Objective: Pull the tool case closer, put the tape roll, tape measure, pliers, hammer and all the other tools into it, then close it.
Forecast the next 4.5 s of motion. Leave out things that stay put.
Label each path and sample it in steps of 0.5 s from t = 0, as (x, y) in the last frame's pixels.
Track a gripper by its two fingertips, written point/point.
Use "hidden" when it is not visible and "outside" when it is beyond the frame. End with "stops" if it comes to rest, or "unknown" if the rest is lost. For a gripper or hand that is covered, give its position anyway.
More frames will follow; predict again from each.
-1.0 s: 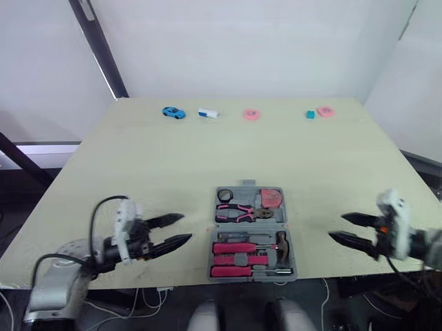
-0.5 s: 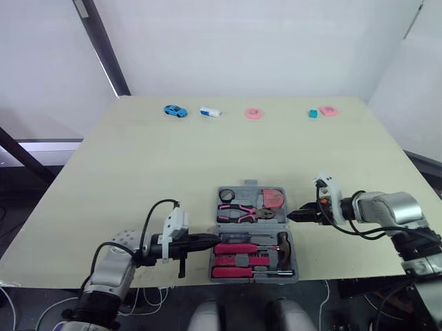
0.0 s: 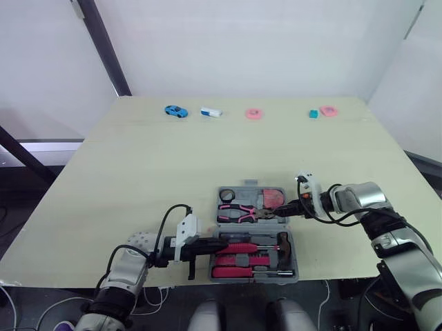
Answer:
grey plastic tool case: (252, 234) (249, 232) (248, 234) (249, 235) (249, 235) (249, 235) (248, 232) (248, 238) (249, 247) (250, 254)
left gripper: (229, 243)/(228, 245) (224, 246)/(223, 248) (191, 236)/(190, 238) (211, 230)/(211, 232) (222, 239)/(222, 241) (223, 244)/(222, 246) (222, 245)/(222, 247) (218, 232)/(219, 234) (213, 216)/(215, 219) (209, 203)/(211, 206)
right gripper: (272, 210)/(273, 212) (273, 203)/(273, 205) (286, 204)/(284, 210) (281, 203)/(281, 206) (272, 200)/(273, 202) (265, 201)/(266, 203) (263, 195)/(263, 197) (270, 191)/(267, 201) (279, 187)/(271, 206) (286, 184)/(275, 211)

